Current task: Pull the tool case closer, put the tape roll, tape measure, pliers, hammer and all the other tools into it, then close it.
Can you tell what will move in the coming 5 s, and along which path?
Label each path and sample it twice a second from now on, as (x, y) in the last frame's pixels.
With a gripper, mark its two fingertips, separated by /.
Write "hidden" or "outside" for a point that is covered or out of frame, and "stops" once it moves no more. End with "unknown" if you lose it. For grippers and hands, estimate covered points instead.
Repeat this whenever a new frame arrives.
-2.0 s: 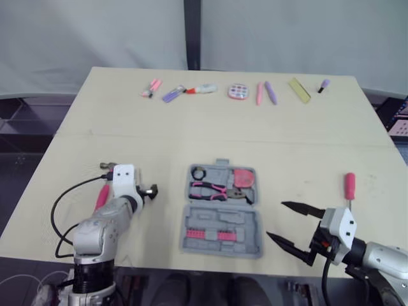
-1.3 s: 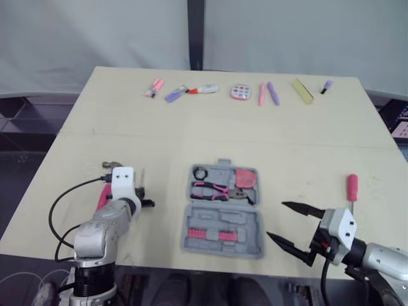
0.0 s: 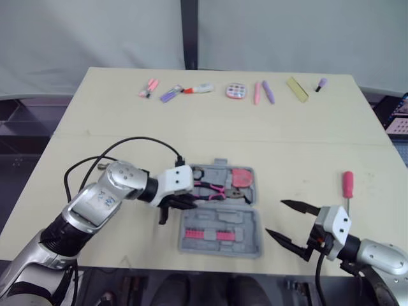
clear tester screwdriver: (199, 205) (208, 208) (215, 208) (218, 211) (218, 211) (217, 211) (216, 210) (215, 208) stops
left gripper: (196, 203)/(198, 207) (203, 207)/(204, 211) (209, 206)/(210, 210) (213, 208)/(214, 212) (215, 208)/(216, 213) (214, 208)/(215, 213) (213, 206)/(214, 212) (213, 199)/(214, 204) (212, 193)/(213, 196) (209, 203)/(210, 206) (212, 204)/(213, 207)

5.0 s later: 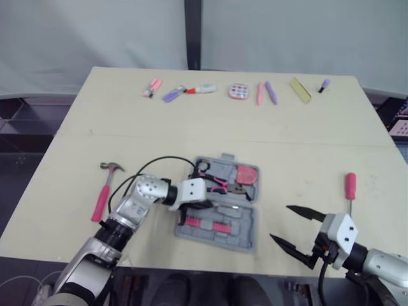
clear tester screwdriver: (215, 205) (215, 205) (215, 205) (216, 205) (216, 207) (216, 208) (215, 210) (215, 211) stops
left gripper: (212, 204)/(213, 207) (215, 200)/(216, 203) (216, 200)/(217, 203) (217, 200)/(217, 203) (217, 201)/(217, 204) (217, 203)/(217, 206) (217, 205)/(217, 207) (217, 206)/(217, 209) (215, 207)/(216, 209) (200, 191)/(200, 194) (162, 187)/(172, 206)
right gripper: (270, 234)/(286, 206) (270, 235)/(286, 207) (271, 235)/(287, 207) (273, 235)/(289, 208) (273, 235)/(291, 207) (274, 234)/(291, 207) (275, 233)/(292, 206) (277, 233)/(294, 206) (277, 233)/(295, 206) (271, 228)/(287, 201) (269, 232)/(285, 205)

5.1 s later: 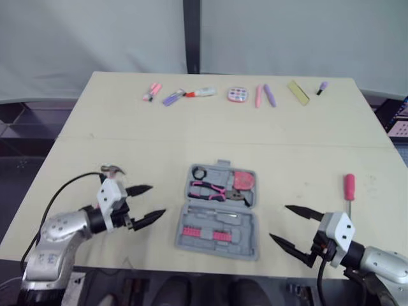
pink-handled hammer: (105, 194) (104, 194) (103, 194) (103, 194) (104, 193) (104, 193) (105, 192) (107, 191) (111, 190) (118, 189) (143, 192)
left gripper: (153, 187)/(166, 210) (133, 187)/(151, 203) (113, 188)/(136, 197) (94, 188)/(121, 190) (90, 184)/(118, 186) (92, 180)/(120, 181) (99, 178)/(125, 180) (106, 174)/(125, 175) (119, 173)/(127, 175) (135, 173)/(139, 176) (168, 182)/(169, 186)
right gripper: (269, 233)/(284, 206) (266, 232)/(280, 203) (262, 231)/(276, 200) (259, 229)/(272, 197) (257, 232)/(269, 200) (260, 231)/(273, 201) (264, 230)/(278, 200) (266, 231)/(280, 200) (266, 228)/(280, 198) (266, 224)/(280, 194) (267, 222)/(281, 193)

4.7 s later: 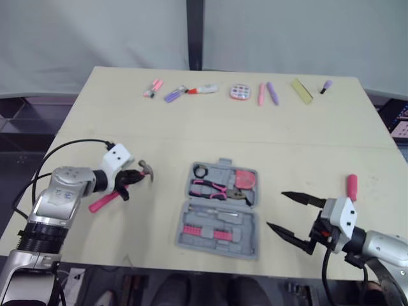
pink-handled hammer: (121, 188) (158, 194) (178, 200) (191, 207) (204, 215) (213, 221) (219, 223) stops
left gripper: (142, 173)/(144, 177) (185, 187)/(186, 192) (205, 198)/(205, 203) (217, 206)/(217, 211) (228, 215)/(228, 219) (237, 221)/(237, 226) (244, 224)/(244, 229) (244, 223)/(244, 229) (244, 222)/(244, 229) (243, 205)/(243, 210) (243, 188)/(243, 191)
right gripper: (266, 222)/(280, 193) (268, 222)/(281, 193) (268, 226)/(282, 197) (274, 236)/(285, 205) (279, 246)/(289, 213) (282, 251)/(291, 218) (280, 251)/(290, 217) (280, 251)/(291, 218) (280, 252)/(291, 219) (280, 248)/(291, 215) (279, 244)/(291, 212)

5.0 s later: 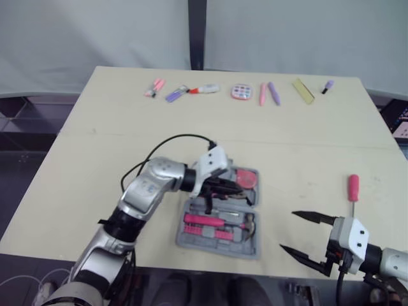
left gripper: (243, 188)/(243, 191) (234, 205)/(234, 208) (227, 220)/(227, 222) (225, 221)/(225, 223) (224, 221)/(224, 223) (224, 221)/(224, 224) (224, 222)/(224, 224) (225, 222)/(225, 225) (226, 224)/(226, 226) (226, 225)/(226, 227) (206, 209)/(206, 211)

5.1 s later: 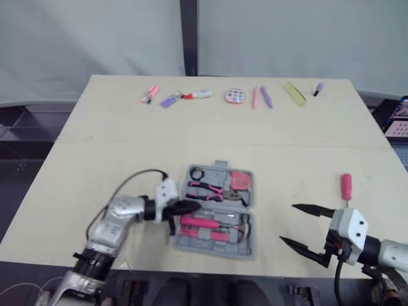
pink-handled screwdriver: (347, 201) (349, 199) (349, 199) (349, 199) (348, 199) (347, 197) (347, 197) (347, 196) (347, 196) (332, 194) (290, 196)
left gripper: (201, 205)/(201, 207) (152, 203)/(164, 227) (154, 206)/(164, 235) (161, 206)/(167, 240) (172, 205)/(176, 241) (176, 204)/(180, 240) (174, 204)/(179, 239) (171, 203)/(179, 237) (169, 205)/(177, 238) (159, 206)/(168, 238) (147, 205)/(156, 237)
right gripper: (279, 237)/(292, 205) (273, 237)/(285, 207) (273, 231)/(289, 205) (277, 218)/(298, 199) (300, 196)/(329, 188) (329, 183)/(360, 182) (330, 184)/(359, 183) (331, 185)/(358, 183) (337, 185)/(354, 184) (325, 186)/(334, 184) (278, 192)/(284, 186)

